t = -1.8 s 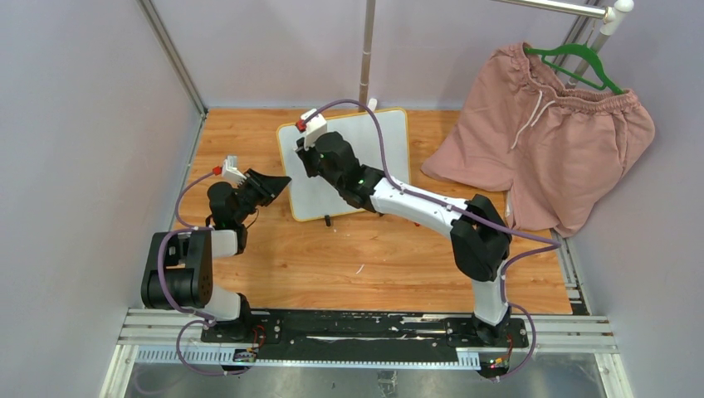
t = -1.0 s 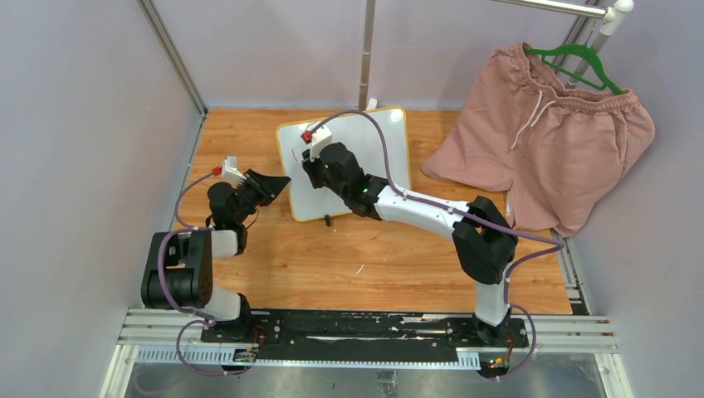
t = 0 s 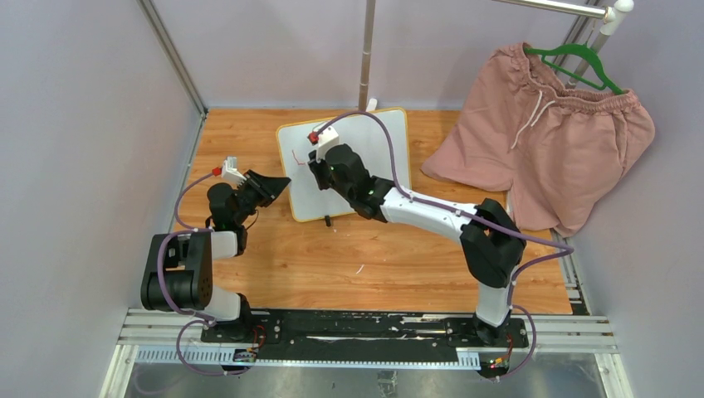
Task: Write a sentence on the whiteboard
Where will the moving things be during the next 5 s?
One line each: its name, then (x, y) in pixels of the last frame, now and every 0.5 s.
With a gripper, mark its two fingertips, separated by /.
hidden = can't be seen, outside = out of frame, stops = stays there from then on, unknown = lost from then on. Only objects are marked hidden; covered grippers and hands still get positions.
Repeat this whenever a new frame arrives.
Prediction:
white marker with red tip: (313, 166) (315, 162) (313, 157) (314, 159) (314, 163) (316, 161) (317, 156) (314, 155) (313, 157) (318, 155) (322, 152)
robot's right gripper: (312, 165)/(314, 164) (313, 157)/(315, 156) (312, 157)/(314, 156) (312, 159)/(313, 158) (314, 164)/(315, 163) (317, 162)/(318, 161) (317, 156)/(319, 155) (314, 157)/(315, 156) (312, 159)/(313, 158) (317, 153)/(319, 152) (321, 153)/(323, 152)

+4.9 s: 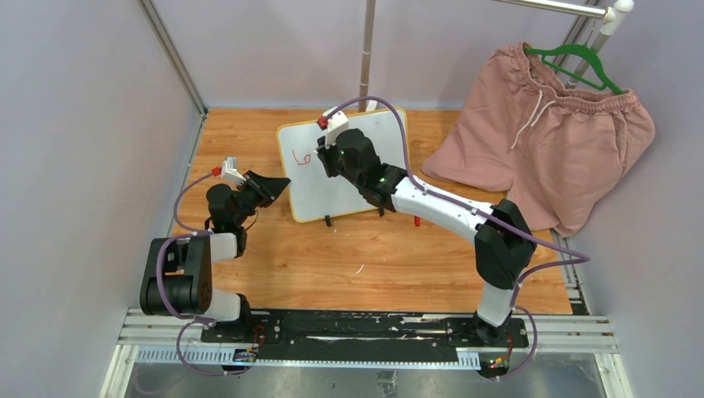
white marker with red tip: (322, 152) (322, 152) (321, 154) (328, 166) (330, 157) (333, 152) stops
robot's right gripper: (321, 153)/(322, 152) (321, 153)/(322, 152) (321, 155)/(322, 155) (326, 166)/(328, 165) (329, 156)/(331, 155) (329, 152)/(331, 151) (334, 158)/(336, 157) (338, 155)/(340, 154) (338, 152)/(340, 151) (337, 153)/(338, 152) (334, 156)/(336, 156)

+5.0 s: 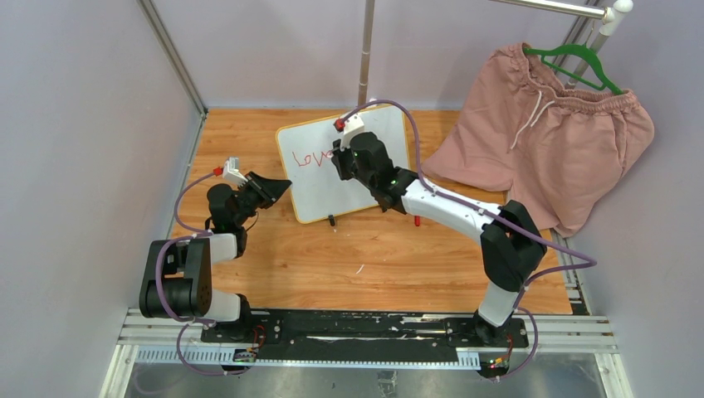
white marker with red tip: (337, 155) (342, 160) (354, 162) (373, 178) (387, 185) (395, 150) (397, 143) (400, 146) (399, 147) (397, 144) (393, 143)
robot's right gripper: (335, 157)/(336, 157) (340, 162)/(342, 161) (351, 160)/(353, 159) (370, 173)/(372, 172) (390, 184)/(392, 183) (390, 146)/(392, 145) (395, 144)/(397, 143) (400, 144)/(401, 143) (398, 145)/(399, 144) stops

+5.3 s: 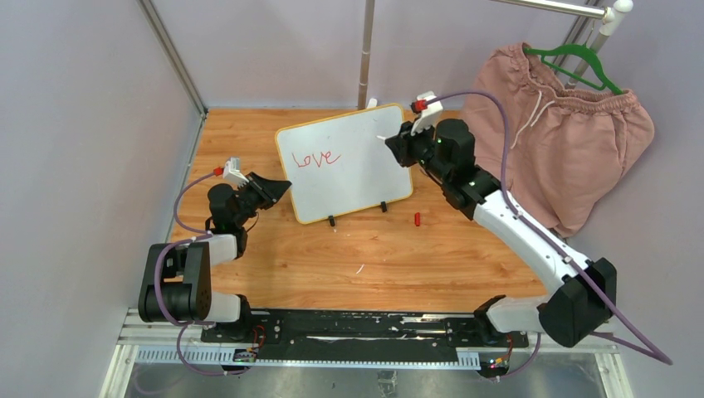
white marker with red tip: (389, 142) (359, 164) (353, 151) (351, 143) (352, 143) (356, 152) (358, 156) (357, 154) stops
robot's right gripper: (387, 140)/(389, 139) (356, 162)/(358, 161) (349, 147)/(351, 146) (348, 139)/(349, 138) (350, 140)/(351, 139) (355, 155)/(357, 154) (356, 152)/(358, 152) stops

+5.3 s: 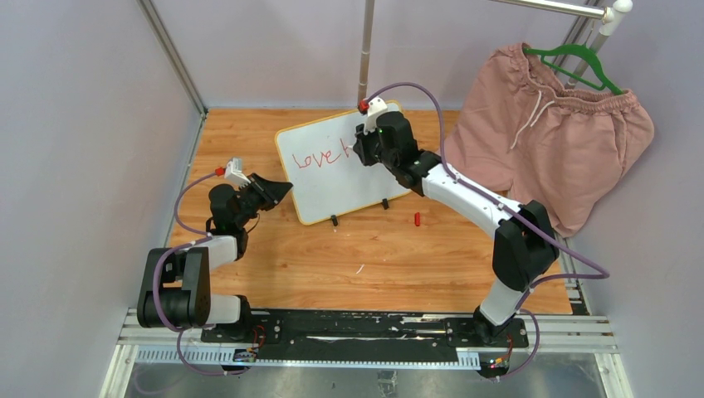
white marker with red tip: (357, 147) (361, 149) (364, 150) (364, 148) (364, 148) (366, 146) (364, 142) (363, 148) (367, 154) (375, 152) (384, 146)
robot's right gripper: (357, 146)/(358, 145) (359, 151)/(361, 150) (363, 150)/(365, 150) (362, 147)/(364, 147) (363, 148)/(365, 148) (366, 145)/(367, 144) (362, 142)/(364, 141) (361, 150)/(362, 150) (366, 154)/(368, 153) (372, 151)/(374, 150) (391, 138)/(393, 137)

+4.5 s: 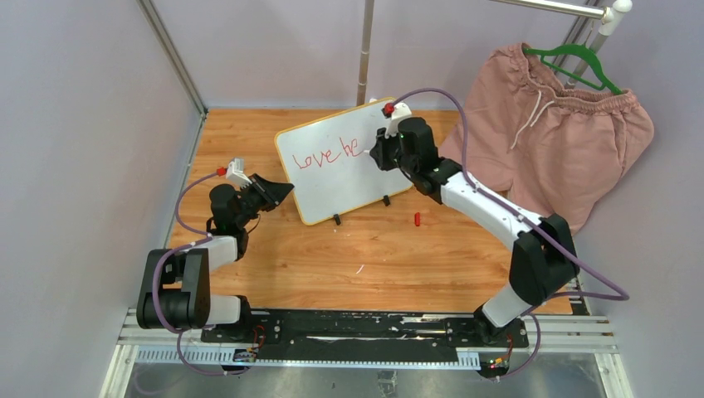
white marker with red tip: (375, 152) (385, 146) (395, 142) (390, 140) (385, 142) (382, 144) (378, 143) (374, 141) (370, 144) stops
robot's right gripper: (373, 151)/(375, 150) (392, 138)/(393, 137) (393, 140)/(395, 139) (386, 139)/(388, 139) (382, 140)/(383, 139) (379, 145)/(380, 145) (375, 145)/(376, 144) (371, 140)/(372, 139) (367, 144)/(368, 143) (371, 148)/(372, 147) (372, 147)/(374, 146)

